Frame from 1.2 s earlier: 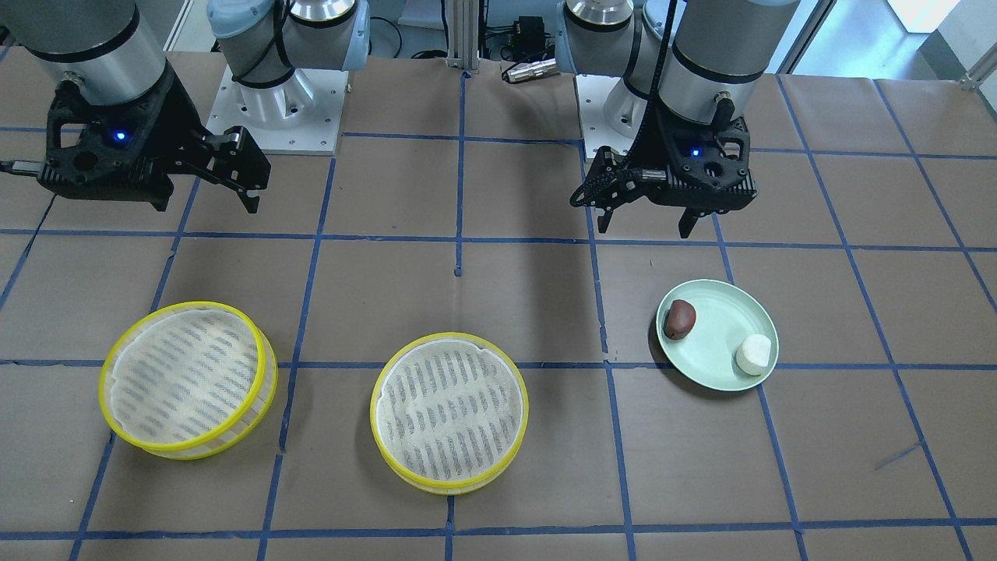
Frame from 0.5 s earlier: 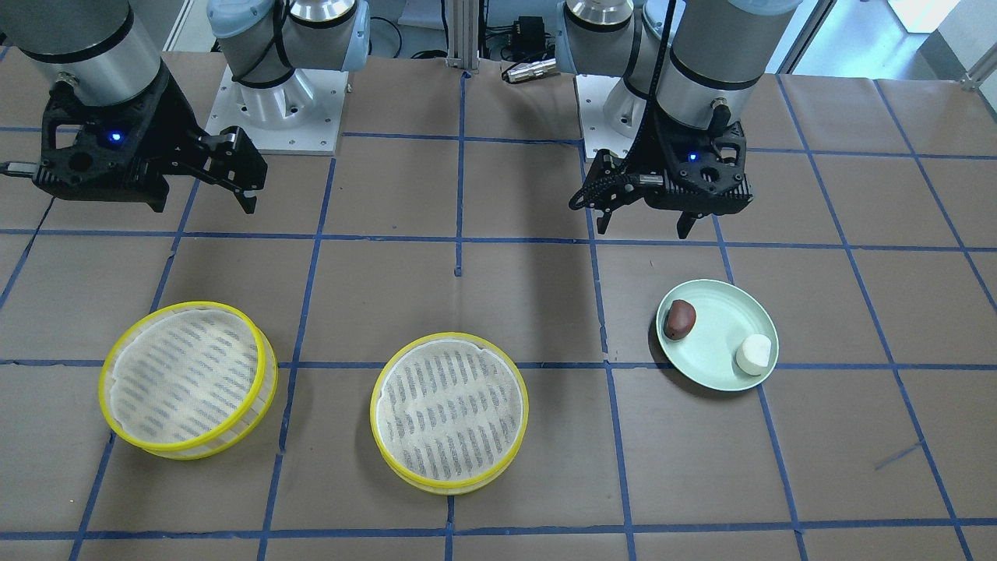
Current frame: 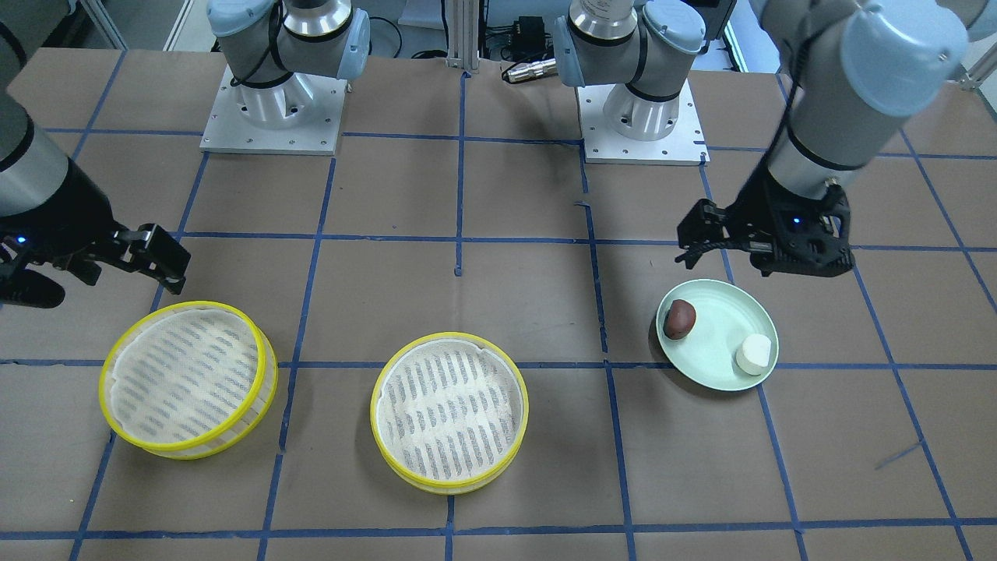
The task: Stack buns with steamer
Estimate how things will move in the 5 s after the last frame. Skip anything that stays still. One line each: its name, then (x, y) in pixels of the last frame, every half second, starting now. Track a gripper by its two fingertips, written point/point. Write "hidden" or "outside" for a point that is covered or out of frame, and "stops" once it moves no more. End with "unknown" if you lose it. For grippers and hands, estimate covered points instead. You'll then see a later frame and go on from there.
white bun: (754, 354) (754, 354) (754, 353) (751, 349) (749, 345) hidden hidden hidden (483, 388) stops
yellow-rimmed steamer tray: (189, 379) (189, 379) (189, 379) (189, 379) (189, 379) (189, 379) (189, 379) (175, 392) (161, 406) (227, 411) (370, 406)
robot's left gripper: (756, 270)/(687, 263) (799, 324)/(741, 305) (787, 358)/(740, 339) (760, 346)/(744, 340) (755, 341)/(747, 338) (623, 333)/(615, 332) (459, 354)/(448, 353) (499, 351)/(448, 343) (681, 314)/(622, 295) (725, 327)/(675, 303) (706, 342)/(664, 320)
robot's right gripper: (180, 287)/(102, 279) (111, 357)/(35, 349) (93, 370)/(19, 367) (111, 371)/(41, 371) (133, 375)/(66, 375) (138, 378)/(73, 378) (135, 381)/(83, 381) (110, 382)/(97, 382) (69, 395)/(63, 394) (133, 398)/(127, 398) (297, 379)/(292, 377)

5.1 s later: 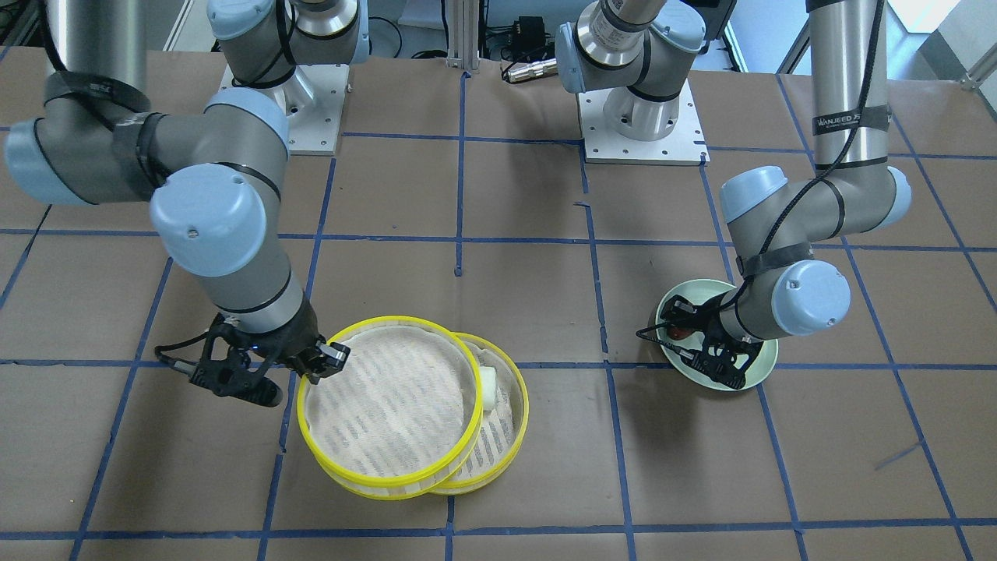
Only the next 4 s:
brown bun: (679, 318) (642, 325) (605, 331) (568, 338) (521, 352) (474, 366) (455, 371) stops
yellow-rimmed steamer tray: (389, 405) (407, 402) (425, 398) (442, 394) stops
robot's left gripper: (703, 341)/(666, 322) (691, 336)/(684, 333) (693, 334)/(684, 332) (565, 340)/(554, 340) (482, 356)/(471, 356) (487, 355)/(459, 355) (558, 343)/(493, 343) (674, 271)/(599, 267) (692, 237)/(614, 233)
robot's right gripper: (310, 376)/(305, 374) (354, 356)/(348, 354) (368, 360)/(363, 358) (370, 363)/(364, 361) (374, 364)/(365, 361) (383, 371)/(351, 361) (309, 368)/(252, 356) (201, 259)/(134, 248) (273, 193)/(198, 189)

